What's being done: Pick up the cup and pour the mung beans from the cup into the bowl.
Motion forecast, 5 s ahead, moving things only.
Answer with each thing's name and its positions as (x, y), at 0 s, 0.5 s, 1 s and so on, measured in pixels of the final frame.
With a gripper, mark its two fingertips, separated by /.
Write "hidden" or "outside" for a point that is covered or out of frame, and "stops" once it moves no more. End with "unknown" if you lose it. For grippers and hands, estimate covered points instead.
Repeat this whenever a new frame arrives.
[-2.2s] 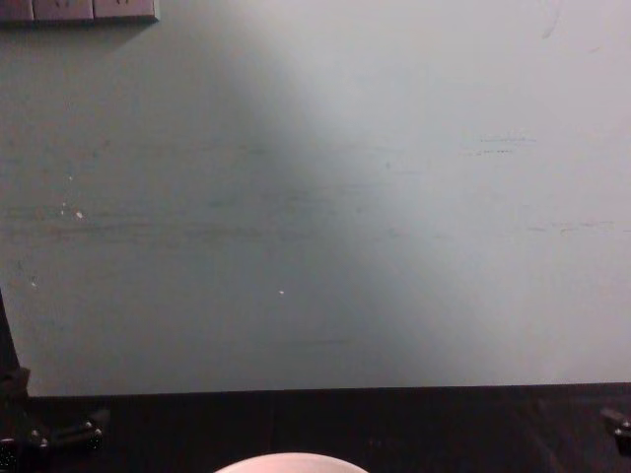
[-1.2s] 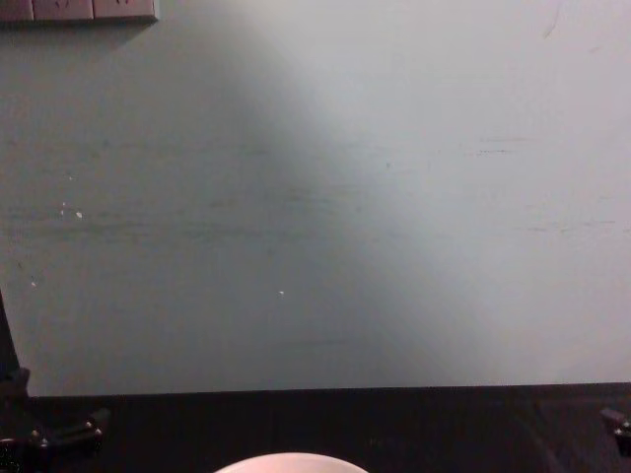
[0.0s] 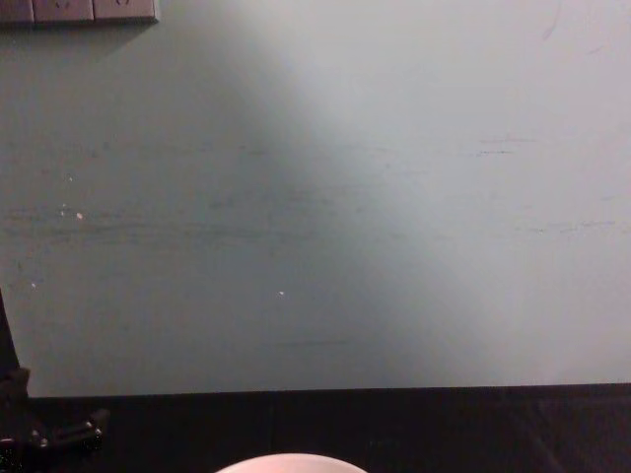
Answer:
purple plastic cup: hidden hidden hidden hidden hidden (513, 468) (507, 444) (497, 403) (487, 362) stops

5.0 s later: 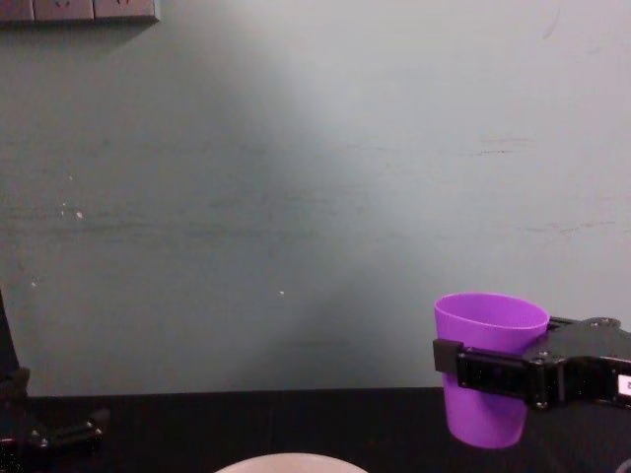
purple plastic cup: (489, 366) (489, 366) (489, 366) (489, 366) (489, 366) (487, 366) (484, 366) (459, 366) (409, 376) (360, 395) (336, 409)
right gripper: (441, 355)/(515, 327) (441, 355)/(515, 327) (441, 355)/(515, 327) (441, 355)/(515, 327) (441, 355)/(515, 327) (439, 356)/(512, 326) (435, 359)/(508, 325) (411, 373)/(480, 319) (375, 411)/(426, 328) (351, 447)/(371, 343) (339, 466)/(336, 356)

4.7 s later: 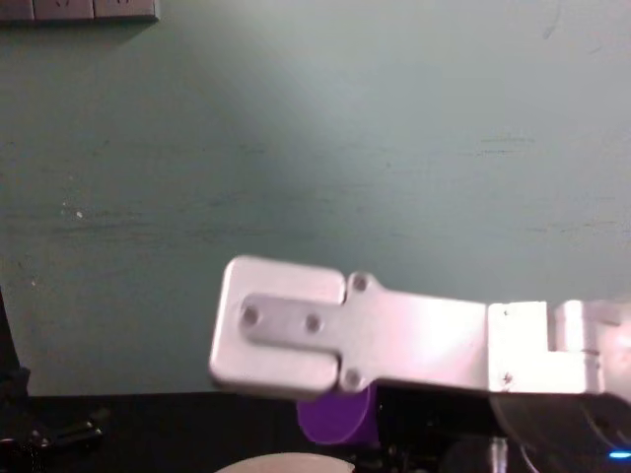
purple plastic cup: (343, 404) (331, 413) (322, 416) (327, 422) (325, 420) (324, 417) (322, 414) (324, 415) (328, 415) (330, 412) (327, 407)
mung beans: hidden hidden hidden (322, 460) (315, 460) (312, 458) (310, 458) (311, 461) (315, 463) (318, 466) hidden
right gripper: (345, 459)/(351, 347) (335, 471)/(325, 363) (332, 471)/(304, 379) (338, 471)/(298, 387) (337, 471)/(294, 385) (337, 470)/(291, 383) (335, 468)/(288, 381) (341, 469)/(287, 385) (346, 468)/(288, 387) (351, 464)/(286, 385) (352, 456)/(278, 381)

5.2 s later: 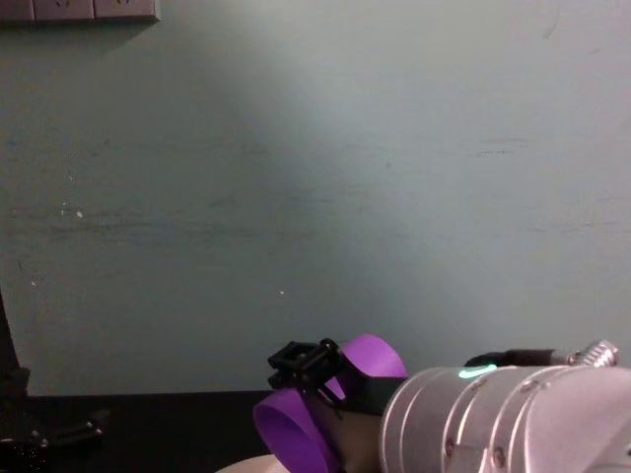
purple plastic cup: (324, 405) (349, 391) (375, 377) (428, 374) (473, 359) (484, 390) (475, 423) (464, 439) (457, 450) (457, 453) (456, 456)
right gripper: (351, 452)/(274, 379) (363, 442)/(305, 359) (374, 433)/(337, 339) (408, 409)/(434, 325) (432, 376)/(496, 316) (439, 385)/(508, 353) (432, 416)/(500, 393) (423, 444)/(489, 419) (416, 455)/(483, 428) (413, 441)/(481, 410) (428, 419)/(498, 386)

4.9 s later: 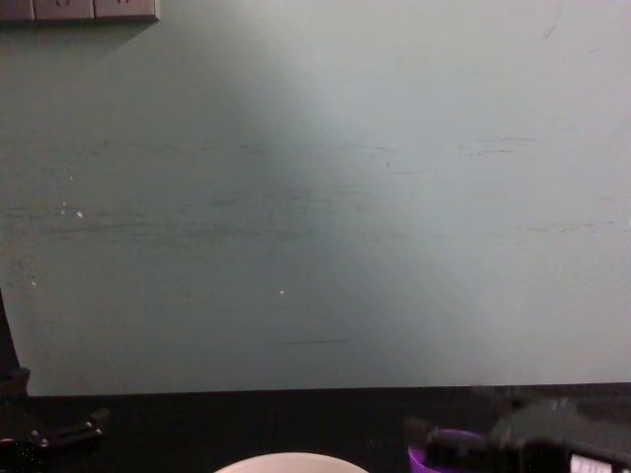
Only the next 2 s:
right gripper: (411, 430)/(480, 396) (496, 375)/(568, 343) (548, 364)/(623, 333) (554, 417)/(628, 386) (552, 416)/(627, 385)

